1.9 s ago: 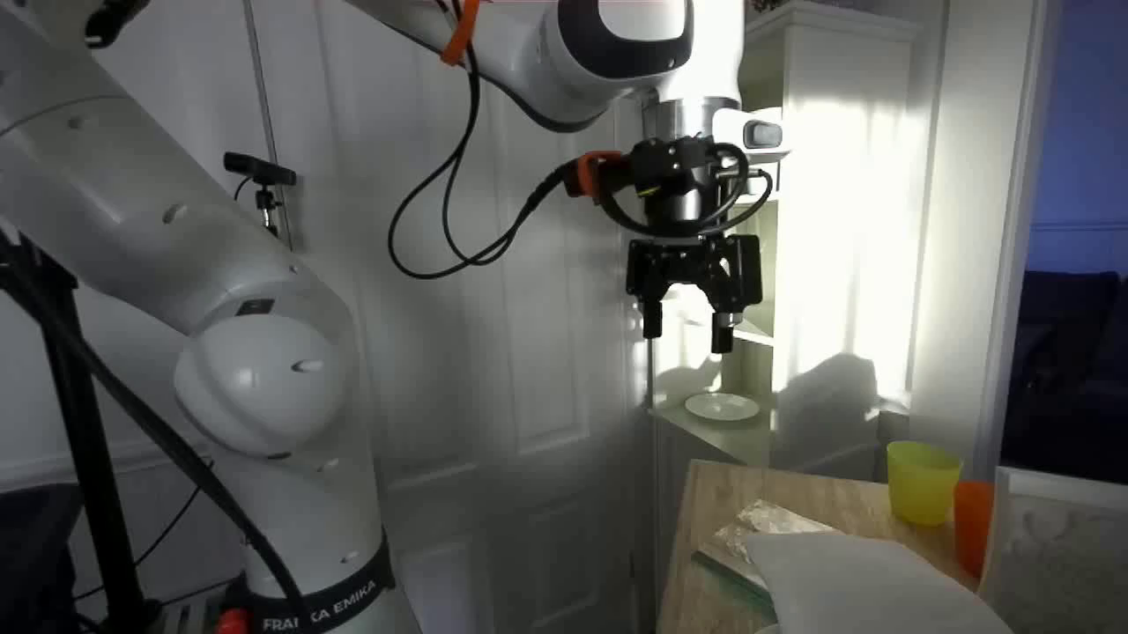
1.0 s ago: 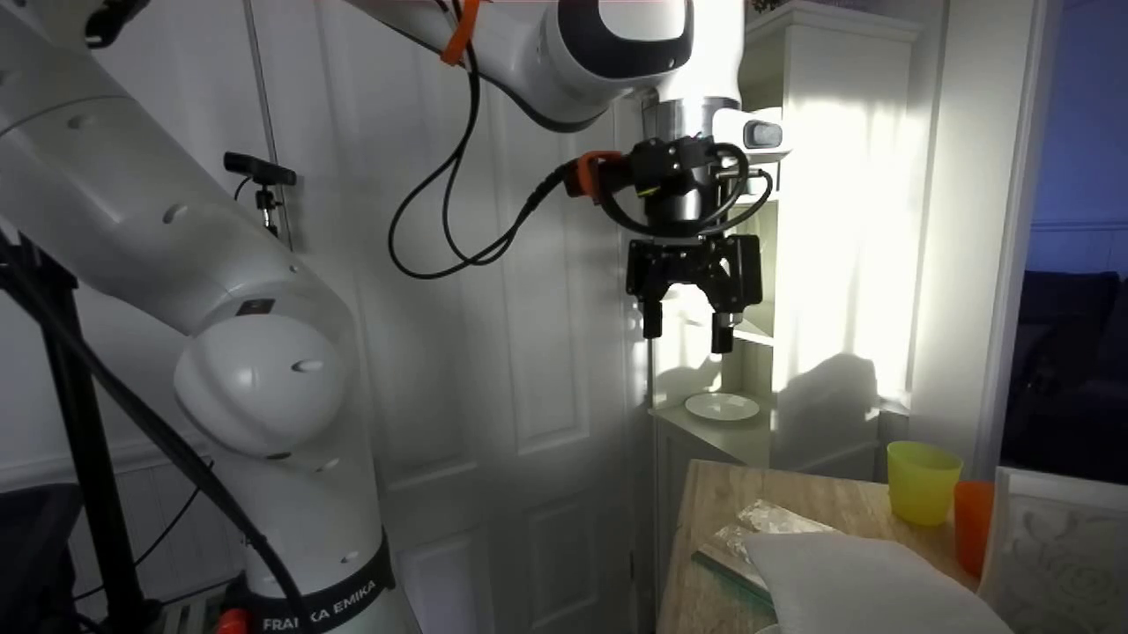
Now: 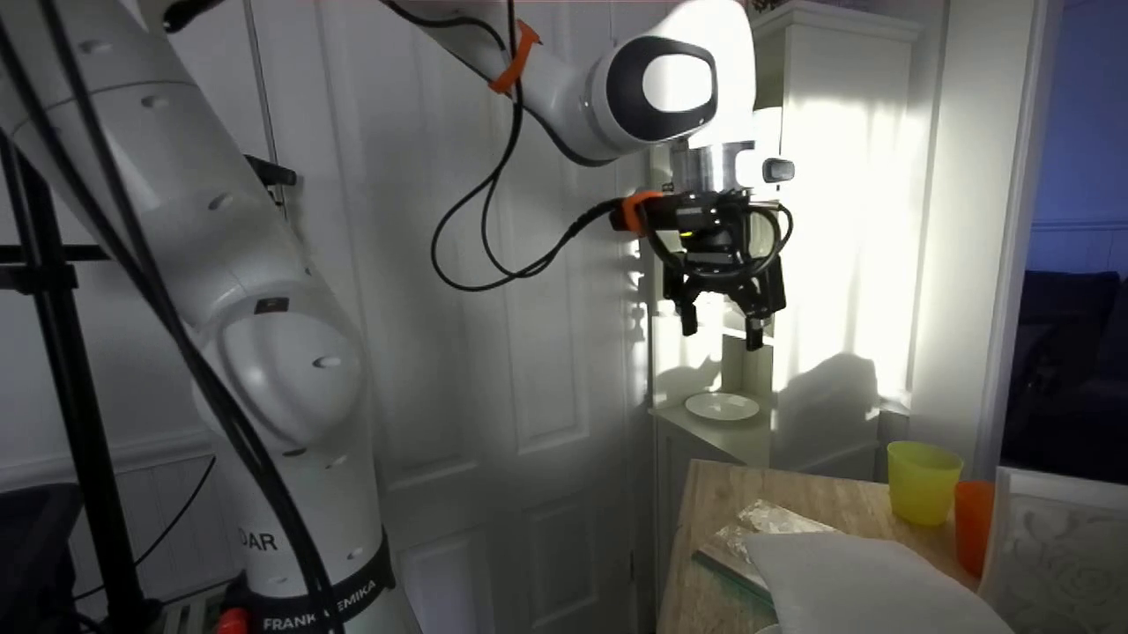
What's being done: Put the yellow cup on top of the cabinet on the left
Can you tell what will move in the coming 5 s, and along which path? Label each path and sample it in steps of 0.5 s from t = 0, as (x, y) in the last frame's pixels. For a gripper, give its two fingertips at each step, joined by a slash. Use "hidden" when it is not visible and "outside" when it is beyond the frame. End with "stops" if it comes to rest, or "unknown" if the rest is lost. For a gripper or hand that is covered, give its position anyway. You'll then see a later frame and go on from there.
gripper: (754, 349)/(694, 336) (853, 342)/(785, 336) (933, 387)/(853, 370) (934, 389)/(855, 372) (943, 442)/(865, 419) (924, 468)/(848, 443) (921, 465)/(844, 442) (907, 454)/(831, 437) (910, 443)/(834, 430) (906, 457)/(840, 444) (885, 463)/(859, 458)

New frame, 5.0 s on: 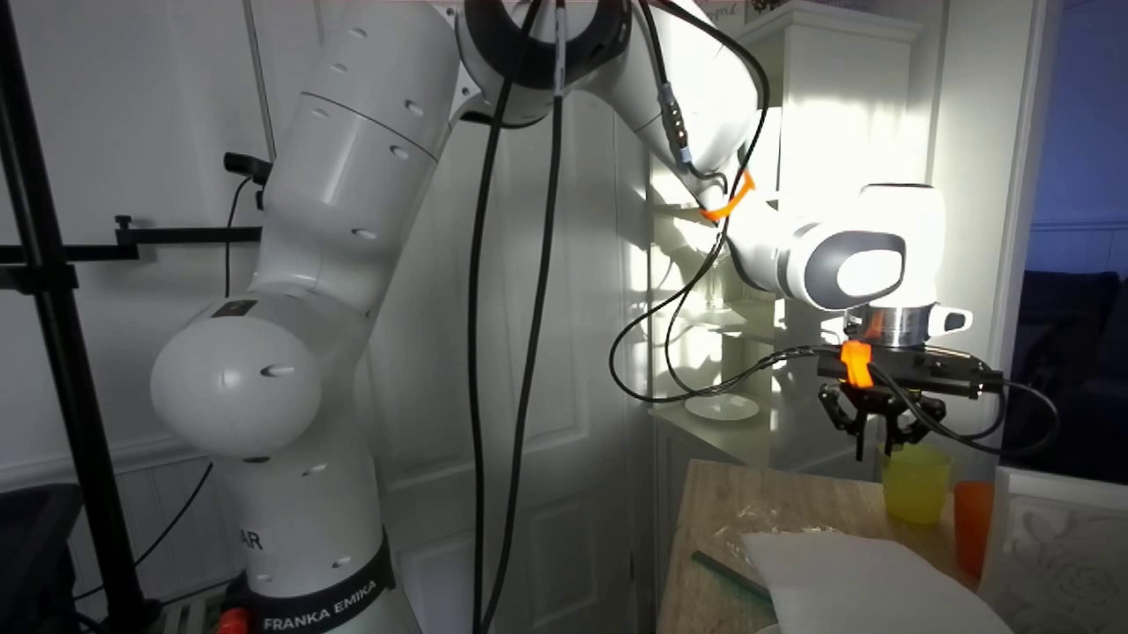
yellow cup: (915, 483) (913, 476) (868, 480) (806, 484) (745, 474) (737, 472) (733, 479) (730, 486) stops
gripper: (885, 463)/(859, 458) (884, 452)/(880, 451) (857, 445)/(854, 444) (785, 458)/(782, 458) (725, 450)/(722, 449) (716, 447)/(713, 446) (712, 454)/(710, 453) (716, 466)/(701, 460) (724, 443)/(681, 429) (720, 348)/(683, 332) (729, 332)/(696, 312)

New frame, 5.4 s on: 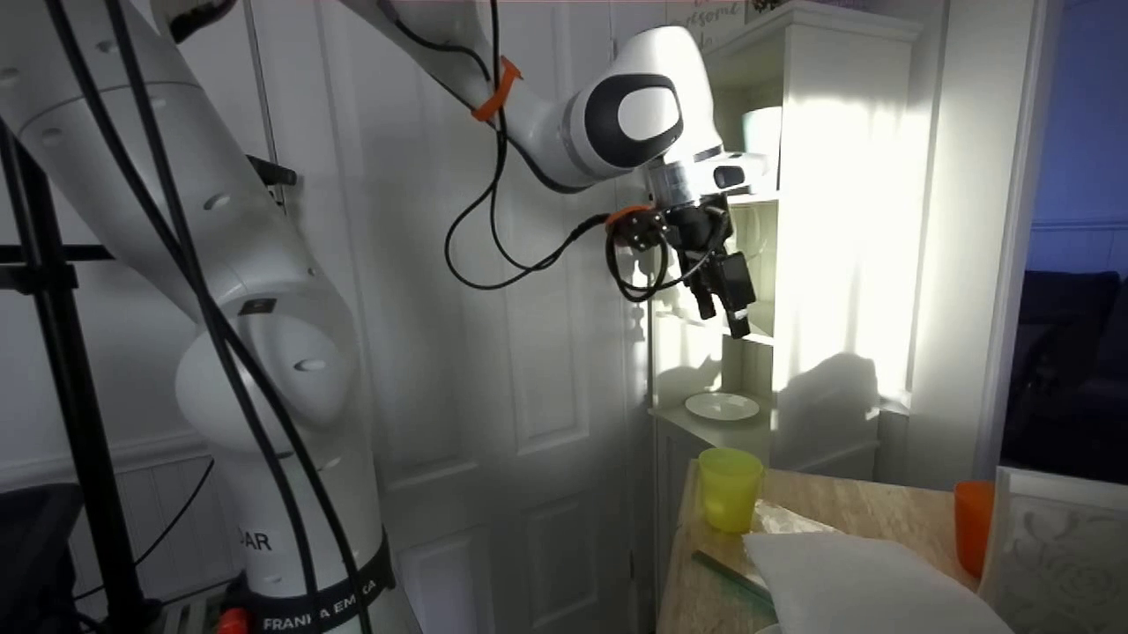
gripper: (742, 336)/(712, 319) (696, 382)/(690, 361) (676, 372)/(679, 355) (667, 409)/(682, 389) (661, 463)/(677, 440) (659, 466)/(676, 443) (658, 476)/(677, 447) (672, 493)/(691, 459) (682, 511)/(697, 477) (697, 509)/(707, 476) (709, 518)/(717, 485)

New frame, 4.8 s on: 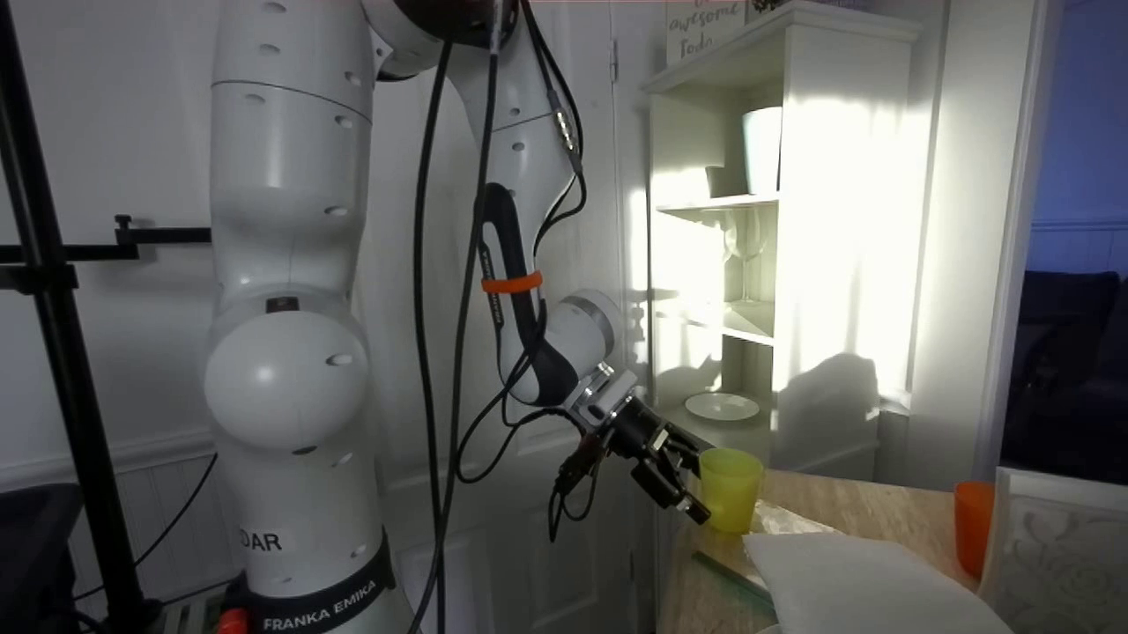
yellow cup: (730, 490) (737, 485) (741, 474) (722, 423) (703, 373) (686, 268) (664, 120) (660, 59) (663, 32) (668, 10) (676, 1)
gripper: (704, 514)/(714, 481) (716, 520)/(722, 487) (734, 511)/(736, 489) (728, 502)/(731, 480) (696, 422)/(701, 405) (680, 297)/(686, 288) (658, 142)/(664, 146) (665, 33)/(669, 45) (668, 39)/(672, 50) (673, 27)/(673, 43) outside/(680, 3)

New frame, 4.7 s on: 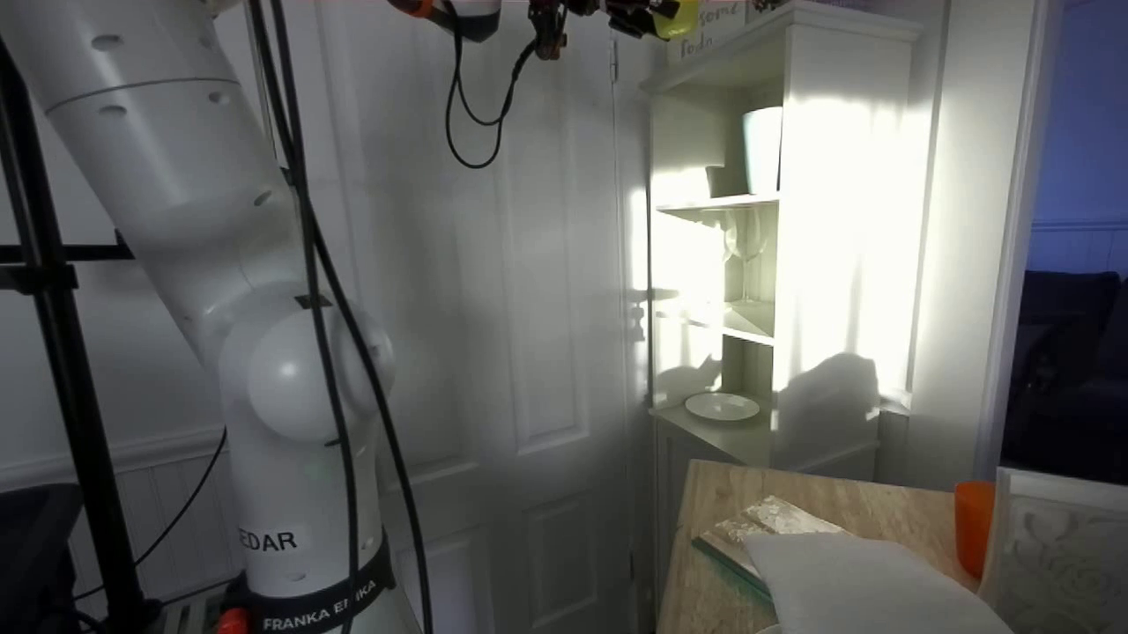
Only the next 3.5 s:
yellow cup: (670, 4) (680, 0) (708, 1) (738, 1) (769, 2) stops
gripper: (678, 10)/(674, 30) outside outside outside outside/(760, 12) (785, 1)/(762, 18) outside/(752, 17) outside/(732, 10)

